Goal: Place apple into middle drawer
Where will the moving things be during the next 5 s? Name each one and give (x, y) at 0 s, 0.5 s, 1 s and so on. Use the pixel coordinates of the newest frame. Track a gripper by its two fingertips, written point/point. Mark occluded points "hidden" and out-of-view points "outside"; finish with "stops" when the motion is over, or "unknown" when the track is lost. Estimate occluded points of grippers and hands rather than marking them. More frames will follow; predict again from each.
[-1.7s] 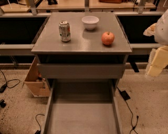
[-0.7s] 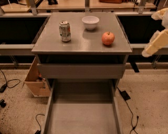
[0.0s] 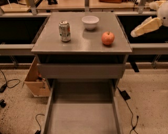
red apple: (108, 38) (108, 38) (108, 38) (108, 38) (108, 38) (108, 38) (107, 38) (105, 39) (106, 37) (109, 33) (122, 30)
robot gripper with yellow fingers: (133, 34)/(150, 5) (129, 34)/(146, 7) (123, 36)/(140, 14) (117, 40)/(133, 24) (111, 42)/(124, 27) (104, 43)/(115, 29) (99, 46)/(109, 33) (99, 45)/(103, 36) (100, 43)/(103, 35) (104, 40)/(106, 31) (114, 38)/(118, 28)

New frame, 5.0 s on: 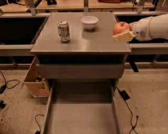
red apple: (122, 30) (120, 50) (119, 59) (119, 63) (114, 74) (106, 87) (100, 96) (96, 99) (93, 102) (89, 106) (88, 108)
robot gripper with yellow fingers: (114, 38)/(118, 28) (114, 57)/(117, 47) (113, 66)/(116, 57) (113, 70)/(115, 61) (108, 80)/(111, 71) (101, 94)/(103, 85) (96, 102)/(97, 94) (92, 106)/(94, 97) (90, 109)/(90, 100) (86, 113)/(87, 104) (85, 114)/(86, 105)

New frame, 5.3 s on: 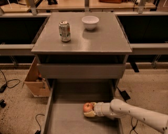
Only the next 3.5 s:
red apple: (88, 108) (88, 108) (91, 109) (89, 111) (84, 111) (77, 111) (71, 110) (72, 112)
robot gripper with yellow fingers: (85, 114)/(86, 105) (84, 115)/(87, 105) (85, 120)/(94, 100) (84, 120)/(92, 100) (78, 121)/(87, 98) (78, 121)/(86, 95) (80, 119)/(90, 89) (82, 109)/(96, 77)

